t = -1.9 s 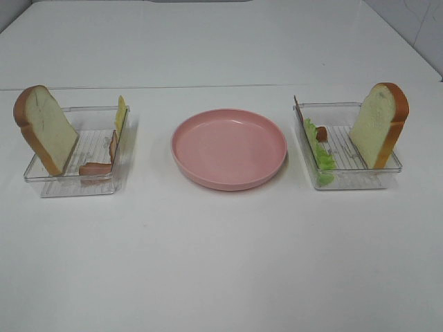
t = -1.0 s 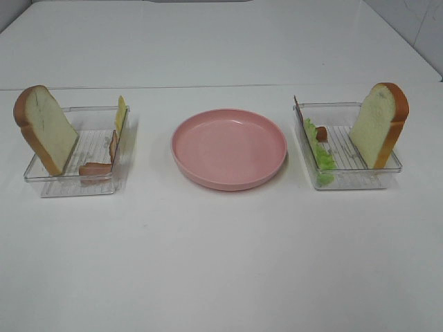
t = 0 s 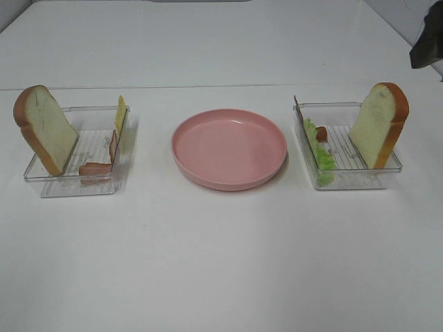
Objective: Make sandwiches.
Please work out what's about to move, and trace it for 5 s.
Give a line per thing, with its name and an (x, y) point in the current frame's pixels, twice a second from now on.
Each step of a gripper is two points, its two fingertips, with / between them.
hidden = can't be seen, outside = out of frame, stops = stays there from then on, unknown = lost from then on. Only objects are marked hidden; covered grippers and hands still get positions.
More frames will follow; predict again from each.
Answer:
slice of bread: (379, 126) (379, 126) (379, 126) (379, 126) (379, 126) (367, 69) (289, 71) (220, 102) (222, 123) (216, 134) (217, 136)
right gripper: (413, 68)/(442, 61) (384, 86)/(432, 78) (368, 101)/(419, 92) (372, 111)/(406, 104) (377, 120)/(392, 116) (364, 61)/(381, 57) (287, 62)/(304, 57) (219, 93)/(234, 87) (219, 114)/(233, 109) (213, 126)/(228, 119) (211, 127)/(232, 120)

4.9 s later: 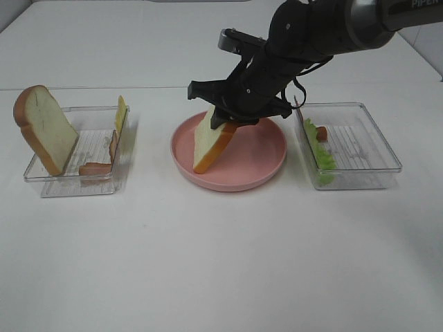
slice of bread: (216, 136) (223, 136) (232, 148) stops
green lettuce leaf: (319, 151) (319, 151) (319, 151) (319, 151) (319, 151) (319, 151) (319, 151) (323, 137) (321, 101) (292, 94) (254, 109)
right gripper: (213, 129)/(228, 122) (202, 114)/(257, 107) (224, 68)/(284, 51) (272, 92)/(334, 74) (295, 121)/(356, 102) (289, 143)/(337, 129) (302, 143)/(324, 136) (318, 128)/(323, 125) (323, 91)/(327, 88) (293, 85)/(297, 82) (255, 99)/(259, 96)

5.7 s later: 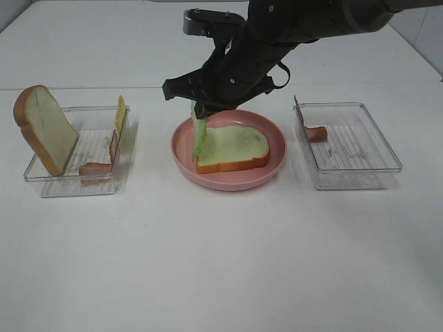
green lettuce leaf: (199, 129) (209, 137) (218, 143) (226, 144) stops
bacon strip: (309, 127) (309, 127) (309, 127) (309, 127) (309, 127) (309, 127) (309, 127) (309, 127) (310, 127) (311, 124) (307, 78)
right gripper: (199, 119)/(203, 116) (216, 127)/(220, 124) (229, 135)/(239, 129) (221, 135)/(269, 110) (247, 92)/(311, 64) (281, 63)/(342, 42) (279, 89)/(336, 73) (279, 116)/(328, 101) (290, 117)/(318, 108) (303, 116)/(307, 114) (314, 68)/(318, 66)

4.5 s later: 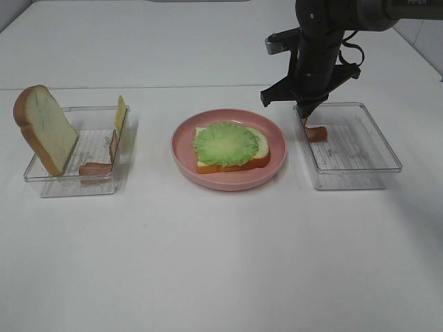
bacon strip: (311, 127) (308, 80) (284, 54) (200, 101) (185, 122) (205, 129) (225, 136) (230, 138) stops
right gripper: (302, 119)/(306, 117) (315, 70)/(319, 68) (294, 44)/(298, 41) (205, 91)/(209, 89) (187, 113)/(199, 105) (203, 121)/(228, 106) (219, 130)/(257, 106) (229, 135)/(274, 104) (243, 127)/(294, 94) (282, 96)/(342, 66) (352, 106)/(411, 81)

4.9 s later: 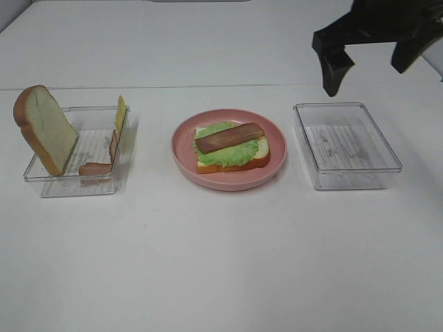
right gripper: (332, 96)/(400, 73) (406, 131)/(440, 105) outside outside outside outside outside outside outside outside outside

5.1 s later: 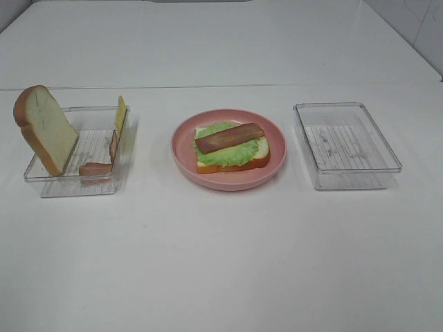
bacon strip: (102, 163) (102, 163) (102, 163) (102, 163) (102, 163) (102, 163) (102, 163) (102, 163) (102, 163) (102, 159) (185, 110)
left gripper: outside outside outside outside (50, 110)/(122, 107) (69, 134)/(135, 132) (86, 146)/(148, 144) (96, 149)/(138, 148) (108, 151)/(118, 151) (109, 140)/(114, 140) (168, 92)/(172, 90)

